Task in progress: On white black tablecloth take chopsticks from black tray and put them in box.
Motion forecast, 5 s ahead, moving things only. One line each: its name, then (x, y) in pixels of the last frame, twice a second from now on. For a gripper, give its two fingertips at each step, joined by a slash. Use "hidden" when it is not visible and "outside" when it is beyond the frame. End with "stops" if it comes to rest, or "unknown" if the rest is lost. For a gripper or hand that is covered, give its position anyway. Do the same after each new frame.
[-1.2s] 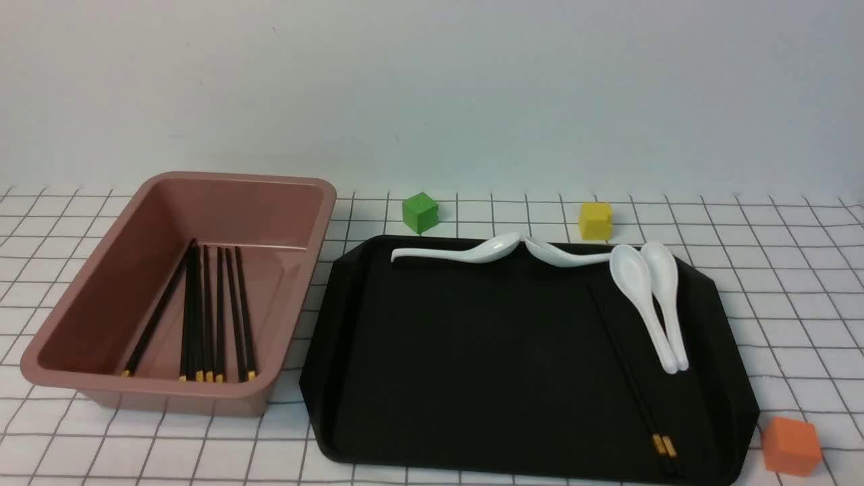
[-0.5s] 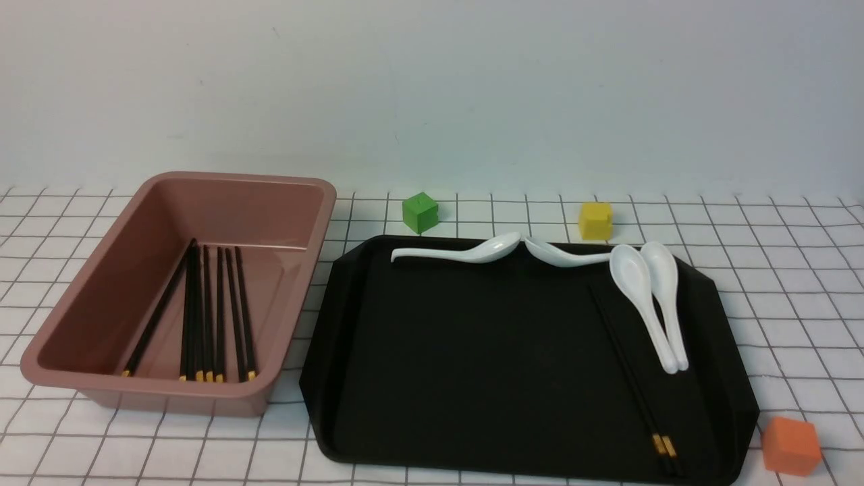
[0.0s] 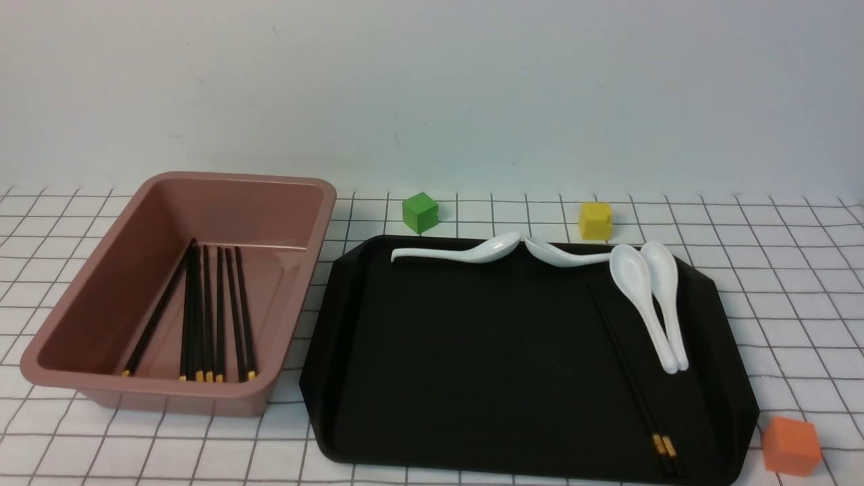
pair of black gold-banded chopsticks: (630, 374) (630, 374) (630, 374) (630, 374) (630, 374) (549, 304) (364, 242) (211, 276) (211, 309) stops
robot's right gripper: outside outside outside outside (637, 452)/(669, 445) (653, 450)/(669, 447) (305, 280)/(322, 278) (248, 296)/(266, 291) (435, 212)/(435, 212) (497, 429)/(498, 428) (453, 328)/(455, 326)

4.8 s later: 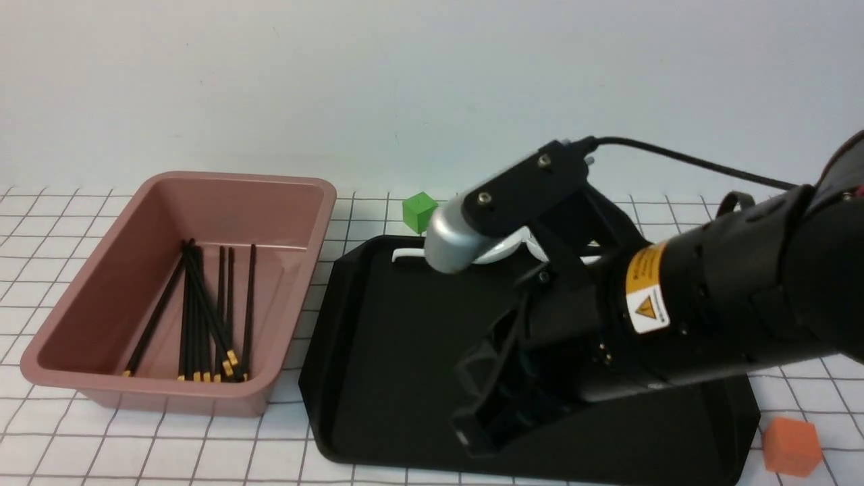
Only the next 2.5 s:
robot's right gripper: (465, 382)/(467, 381) (710, 344)/(713, 342) outside outside stops

